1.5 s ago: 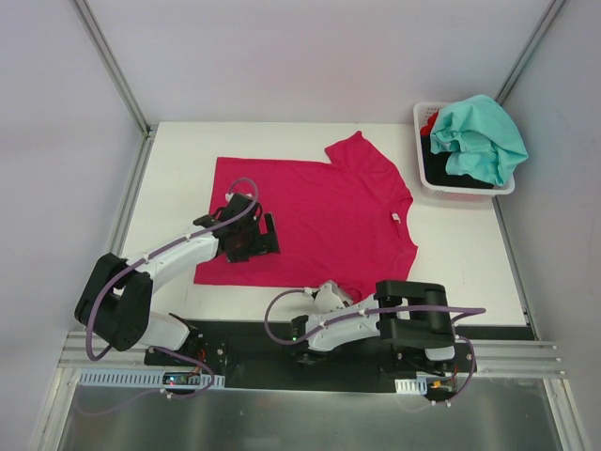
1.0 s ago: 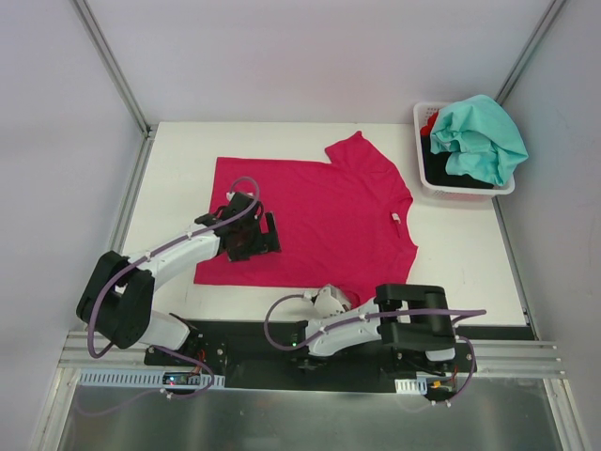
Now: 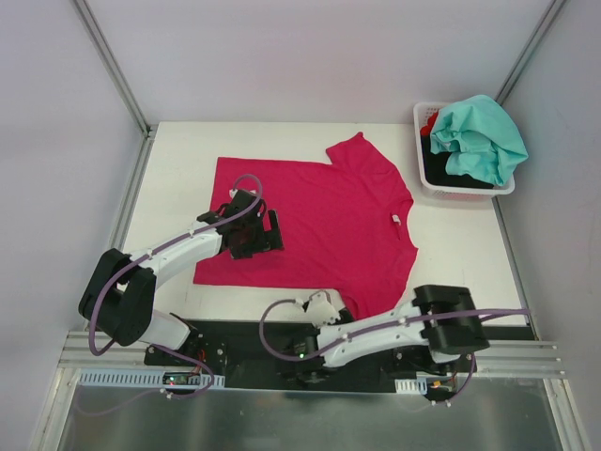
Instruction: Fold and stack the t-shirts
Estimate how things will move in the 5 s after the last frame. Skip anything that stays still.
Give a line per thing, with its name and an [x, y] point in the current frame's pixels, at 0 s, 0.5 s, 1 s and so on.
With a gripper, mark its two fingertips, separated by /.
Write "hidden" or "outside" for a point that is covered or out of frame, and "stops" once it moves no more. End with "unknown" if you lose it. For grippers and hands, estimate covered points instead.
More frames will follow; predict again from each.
robot's right gripper: [346, 344]/[363, 336] [359, 298]/[375, 294] [353, 302]/[363, 298] [347, 308]/[355, 303] [339, 305]/[347, 301] [338, 305]/[344, 301] [347, 304]/[351, 301] [350, 303]/[351, 302] [362, 278]/[362, 278] [376, 277]/[377, 277] [377, 275]/[386, 271]

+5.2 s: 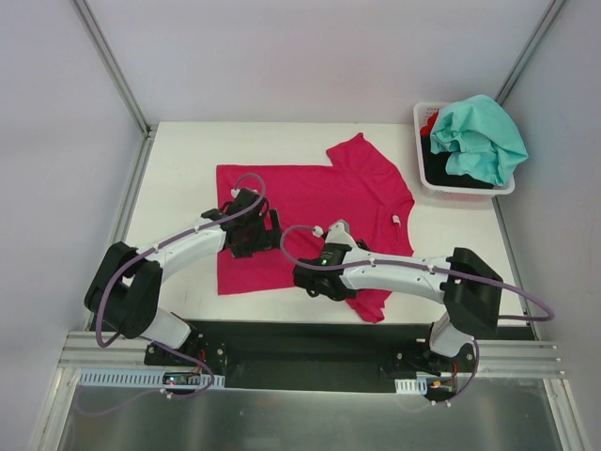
robot's left gripper: [253, 253]/[283, 247] [252, 253]/[283, 247] [254, 257]/[284, 251] [258, 275]/[287, 265] [239, 294]/[269, 281] [223, 296]/[251, 278] [210, 295]/[237, 275] [207, 273]/[235, 255] [234, 261]/[263, 248] [250, 247]/[278, 235] [252, 236]/[277, 221]
robot's right gripper: [373, 271]/[383, 266] [350, 308]/[366, 296] [357, 310]/[375, 302] [345, 267]/[365, 265] [358, 265]/[381, 265] [362, 285]/[386, 284] [361, 297]/[385, 295] [373, 299]/[398, 296] [359, 266]/[384, 266] [357, 245]/[380, 246] [359, 244]/[382, 246]

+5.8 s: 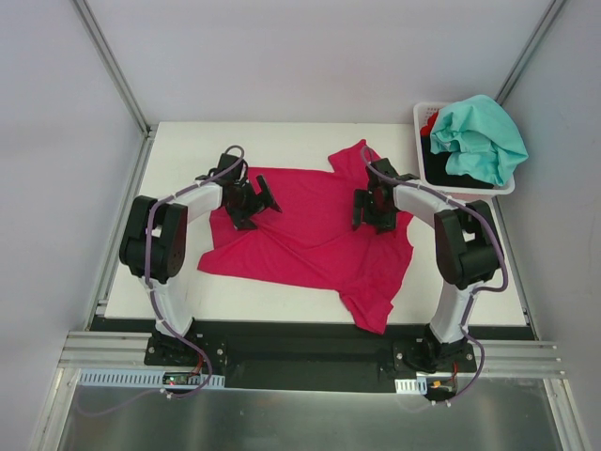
crimson t-shirt: [314, 232] [314, 232] [314, 232] [313, 230] [311, 228] [308, 216] [308, 209] stops
robot's left gripper: [256, 226]/[280, 211] [256, 196]/[282, 181] [261, 191]/[284, 177] [259, 177]/[278, 161] [255, 169]/[270, 150] [259, 153]/[269, 134] [258, 145]/[264, 127] [254, 149]/[265, 132] [248, 194]/[269, 179] [217, 226]/[241, 207] [205, 231]/[230, 212]
robot's right gripper: [355, 229]/[376, 232] [355, 202]/[379, 205] [345, 198]/[369, 201] [349, 178]/[372, 185] [348, 177]/[369, 186] [347, 163]/[365, 172] [346, 152]/[361, 160] [348, 156]/[363, 164] [325, 251]/[353, 241] [362, 289]/[389, 276] [343, 295]/[359, 286]

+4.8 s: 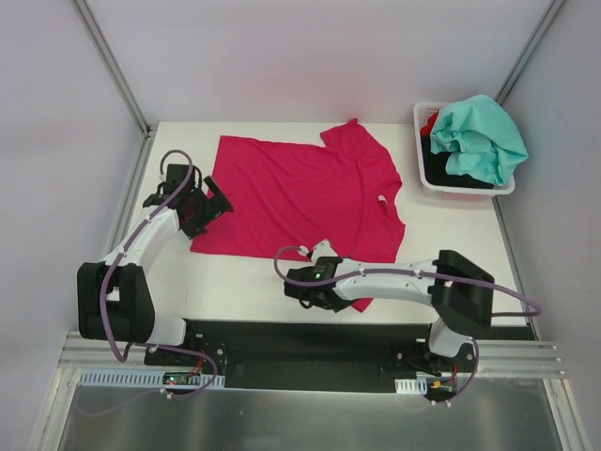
robot's right gripper: [350, 296]/[366, 286] [334, 293]/[350, 283] [332, 294]/[347, 284] [343, 289]/[357, 279] [371, 247]/[385, 239] [376, 232]/[386, 227] [357, 259]/[363, 256] [345, 273]/[349, 270] [347, 269]/[353, 265] [349, 266]/[352, 264] [351, 265]/[351, 265]

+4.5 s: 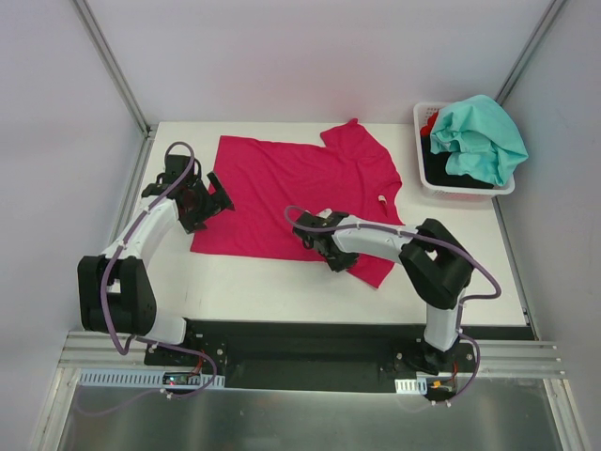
robot's left gripper: [207, 225]/[233, 208] [207, 225]/[234, 208] [207, 226]/[234, 209] [208, 225]/[235, 208] [208, 225]/[235, 208] [210, 224]/[237, 207] [232, 226]/[260, 213] [242, 224]/[270, 212] [327, 186]/[342, 174] [337, 198]/[347, 182] [336, 208]/[347, 191]
robot's right gripper: [350, 265]/[352, 264] [351, 265]/[351, 265] [339, 272]/[339, 271] [331, 286]/[331, 285] [315, 301]/[317, 299] [326, 283]/[329, 281] [354, 259]/[359, 258] [363, 259]/[368, 257] [368, 257]/[373, 256] [373, 257]/[378, 256] [368, 262]/[373, 261]

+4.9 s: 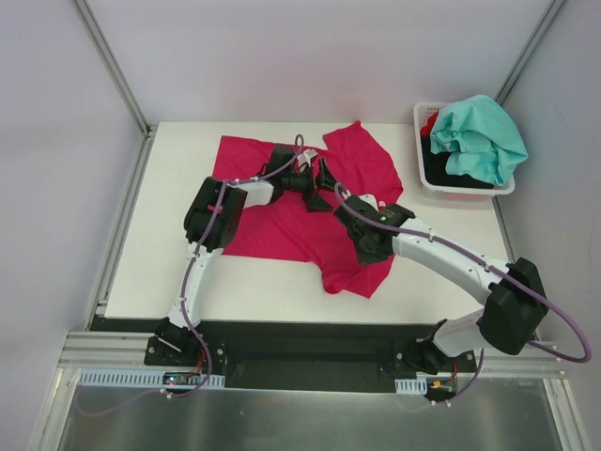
robot's right gripper: [368, 261]/[373, 259] [368, 268]/[373, 267] [372, 264]/[378, 264] [367, 267]/[371, 266] [350, 276]/[355, 275] [358, 307]/[364, 305] [333, 292]/[338, 290] [315, 301]/[319, 299] [314, 298]/[318, 295] [316, 289]/[324, 283] [312, 292]/[320, 287]

